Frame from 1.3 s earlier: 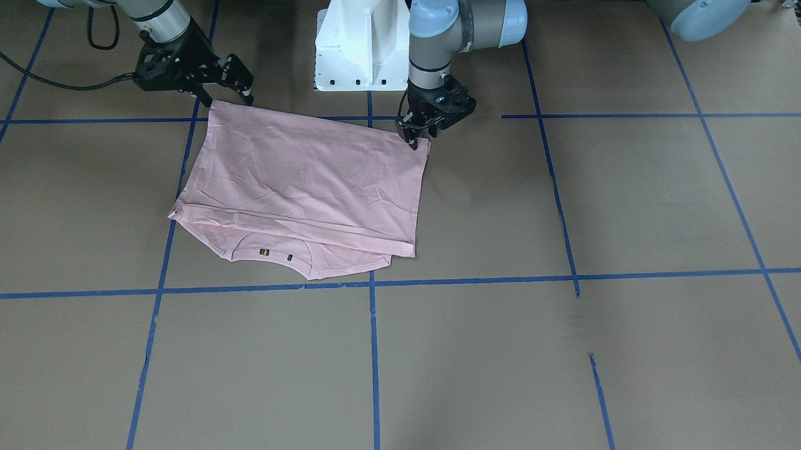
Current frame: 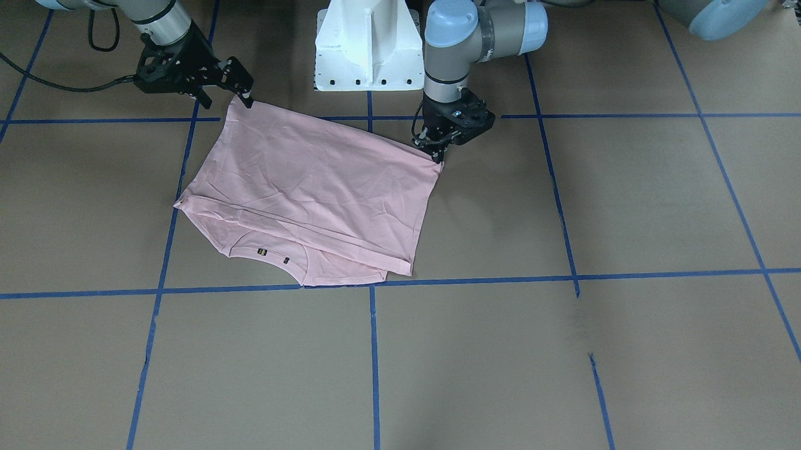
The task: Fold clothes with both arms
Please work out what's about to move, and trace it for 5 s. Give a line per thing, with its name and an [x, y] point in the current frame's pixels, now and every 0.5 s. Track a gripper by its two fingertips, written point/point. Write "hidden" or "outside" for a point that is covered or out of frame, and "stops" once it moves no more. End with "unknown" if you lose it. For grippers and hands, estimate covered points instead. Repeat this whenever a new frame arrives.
pink T-shirt: [314, 200] [332, 220] [350, 240] [368, 260] [375, 268] stops
robot's left gripper: [438, 163]/[438, 163] [465, 201]/[465, 201] [482, 283]/[481, 283] [474, 344]/[474, 344] [471, 367]/[470, 367] [480, 358]/[451, 364] [487, 267]/[447, 279] [460, 185]/[431, 204] [450, 151]/[426, 172] [447, 142]/[423, 164] [447, 140]/[423, 162]
robot's right gripper: [251, 107]/[213, 108] [256, 113]/[218, 114] [260, 115]/[221, 116] [264, 117]/[225, 118] [264, 118]/[226, 119] [269, 126]/[230, 126] [268, 129]/[230, 130] stops

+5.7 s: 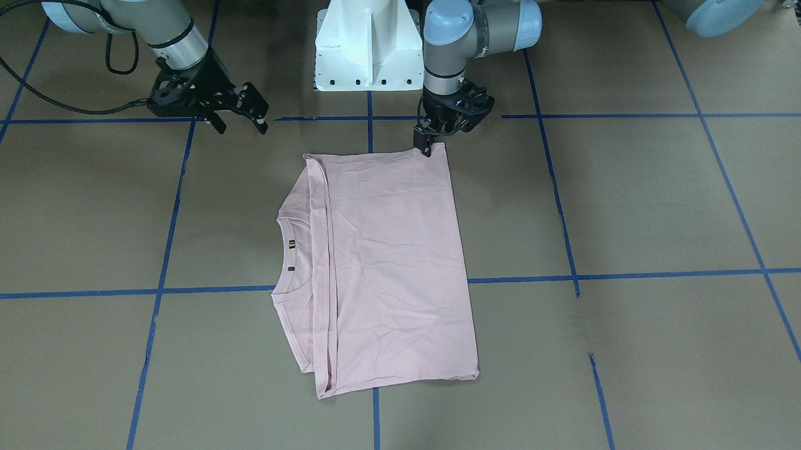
robot's left gripper: [448, 136]/[427, 156] [446, 136]/[427, 154] [434, 145]/[433, 145] [434, 134]/[434, 135] stops
robot's right gripper: [265, 133]/[226, 133] [265, 133]/[226, 133] [264, 133]/[226, 133] [267, 133]/[228, 133] [280, 142]/[243, 140] [323, 157]/[286, 146] [336, 172]/[301, 157] [334, 177]/[301, 161] [332, 177]/[298, 160] [331, 175]/[300, 159] [328, 174]/[306, 163]

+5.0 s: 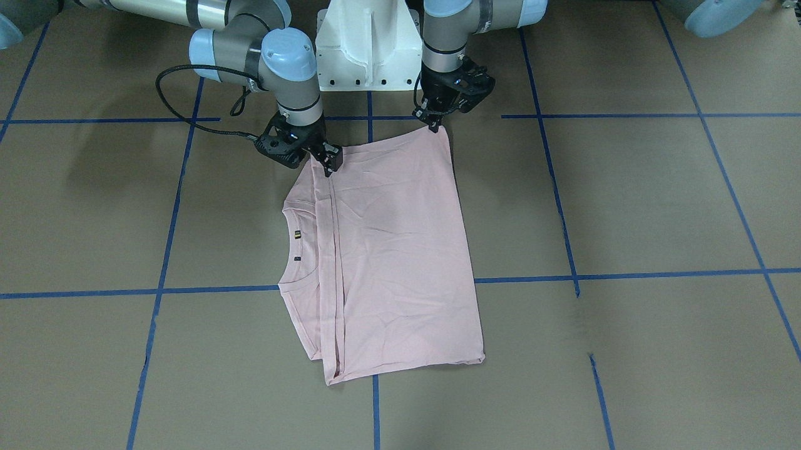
pink T-shirt: [383, 257] [383, 257] [383, 256] [380, 248] [374, 232] [373, 223] [373, 216] [374, 223] [375, 241] [375, 251] [373, 253]
robot's left gripper: [435, 132]/[434, 132] [435, 132]/[434, 133] [435, 132]/[434, 133] [435, 132]/[434, 132] [434, 121]/[434, 121] [435, 92]/[434, 92] [433, 95]/[433, 95] [440, 133]/[440, 134] [441, 171]/[441, 172] [462, 264]/[454, 269] [504, 281]/[469, 304]
robot's right gripper: [328, 174]/[306, 163] [326, 173]/[310, 165] [322, 170]/[318, 168] [323, 165]/[322, 164] [322, 139]/[320, 138] [321, 118]/[319, 118] [320, 124]/[319, 124] [315, 158]/[313, 157] [319, 207]/[318, 207] [332, 287]/[326, 284] [318, 340]/[285, 316]

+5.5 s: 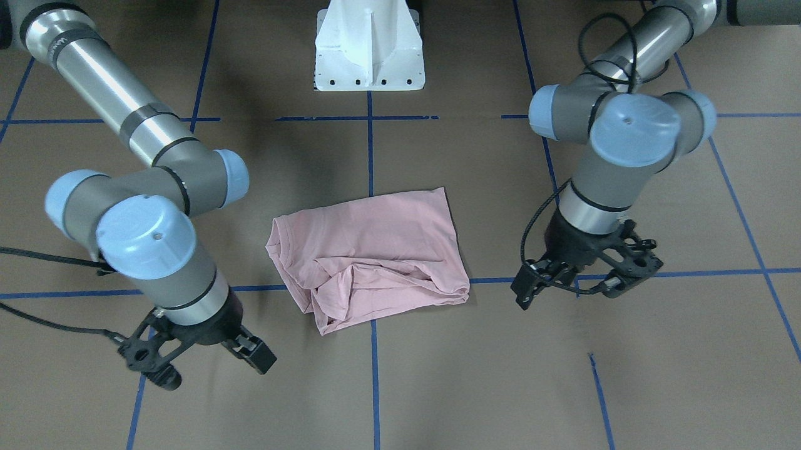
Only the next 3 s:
robot's left gripper: [558, 285]/[519, 306] [718, 263]/[669, 270] outside outside outside outside outside
robot's right gripper: [267, 368]/[227, 340] [83, 354]/[25, 338] outside outside outside stops

